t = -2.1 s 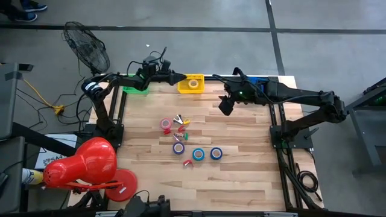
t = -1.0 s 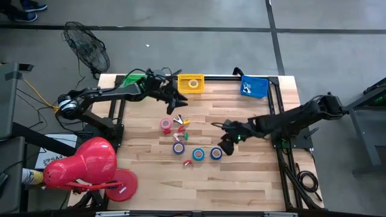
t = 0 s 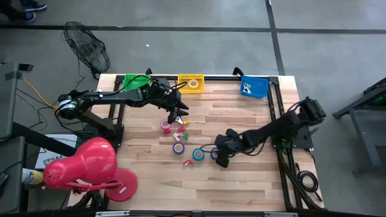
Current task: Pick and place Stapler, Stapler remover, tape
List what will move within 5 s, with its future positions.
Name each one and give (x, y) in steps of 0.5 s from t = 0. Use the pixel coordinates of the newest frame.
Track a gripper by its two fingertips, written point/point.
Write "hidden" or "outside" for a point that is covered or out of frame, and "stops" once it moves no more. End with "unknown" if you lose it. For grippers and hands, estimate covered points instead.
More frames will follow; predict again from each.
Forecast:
dark blue tape roll: (216, 153) hidden hidden (210, 135) (203, 123) (198, 111) (197, 108) (197, 107) (197, 107) (198, 104) (198, 100)
robot's left gripper: (189, 109)/(189, 114) (188, 109)/(188, 114) (188, 109)/(188, 114) (188, 110)/(188, 115) (193, 109)/(192, 114) (195, 109)/(192, 114) (195, 108)/(193, 113) (196, 106)/(193, 112) stops
robot's right gripper: (216, 153)/(218, 147) (221, 152)/(224, 147) (225, 150)/(226, 148) (218, 142)/(219, 142) (203, 119)/(203, 119) (198, 105)/(199, 104) (198, 101)/(198, 100) (198, 100)/(198, 100) (197, 100)/(197, 99) (198, 100)/(198, 99) (200, 95)/(200, 94)

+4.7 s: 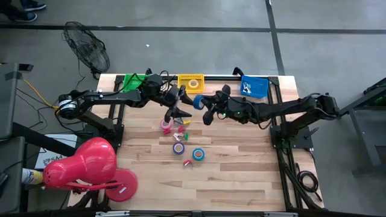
dark blue tape roll: (198, 102) (198, 99) (195, 99) (195, 99) (194, 99) (187, 89) (184, 81) (187, 78) (184, 76) (183, 78) (183, 80)
robot's left gripper: (196, 105)/(192, 115) (197, 103)/(192, 113) (197, 102)/(193, 113) (196, 104)/(194, 108) (196, 105)/(195, 106) (188, 90)/(189, 91) (187, 82)/(188, 83) (191, 79)/(192, 80) (187, 78)/(187, 79) stops
robot's right gripper: (200, 97)/(200, 97) (200, 94)/(200, 93) (196, 93)/(197, 93) (197, 93)/(197, 92) (198, 95)/(199, 92) (218, 90)/(220, 88) (229, 85)/(231, 83) (231, 83)/(233, 80) stops

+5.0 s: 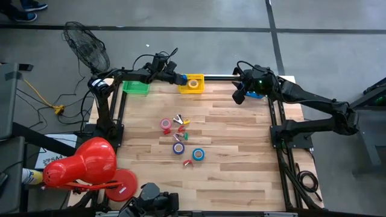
robot's left gripper: (186, 81)/(187, 81) (186, 79)/(189, 80) (189, 77)/(193, 78) (187, 79)/(192, 81) (186, 80)/(191, 82) (186, 78)/(191, 81) (171, 90)/(175, 95) (164, 100)/(168, 107) (160, 111)/(164, 118) (160, 115)/(164, 122) (161, 119)/(164, 123)

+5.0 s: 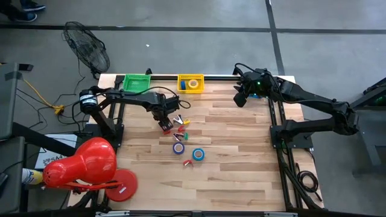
pink tape roll: hidden hidden (179, 105) (182, 98) (186, 89) (190, 80) (191, 78) (192, 78) (193, 79) stops
robot's left gripper: (161, 119)/(164, 123) (164, 121)/(165, 122) (176, 104)/(176, 105) (190, 81)/(189, 83) (191, 72)/(191, 74) (189, 74)/(189, 75) (190, 72)/(191, 75) stops

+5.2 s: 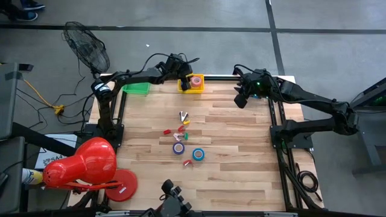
purple tape roll: (179, 148) (179, 148) (179, 148) (179, 148) (179, 148) (179, 148) hidden hidden hidden hidden (196, 106)
robot's left gripper: (191, 70)/(193, 76) (189, 75)/(189, 81) (188, 95)/(186, 101) (185, 117)/(182, 123) (184, 134)/(179, 139) (178, 144)/(174, 150) (178, 147)/(175, 153) (177, 148)/(174, 154) (176, 149)/(175, 151) (181, 146)/(180, 147) (193, 116)/(193, 117)
robot's right gripper: (234, 88)/(236, 85) (235, 88)/(237, 86) (236, 90)/(238, 88) (238, 93)/(240, 91) (238, 93)/(240, 91) (237, 101)/(239, 99) (238, 109)/(240, 107) stops

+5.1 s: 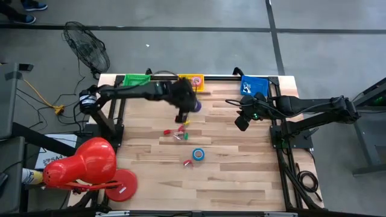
purple tape roll: (196, 106) (195, 81) (192, 72) (191, 74) (190, 77) (190, 80) stops
robot's left gripper: (195, 110)/(195, 111) (196, 80)/(196, 81) (191, 74)/(191, 74) (193, 77)/(194, 77) (191, 79)/(191, 79) (191, 80)/(192, 80) (190, 81)/(192, 82) (189, 81)/(192, 81) stops

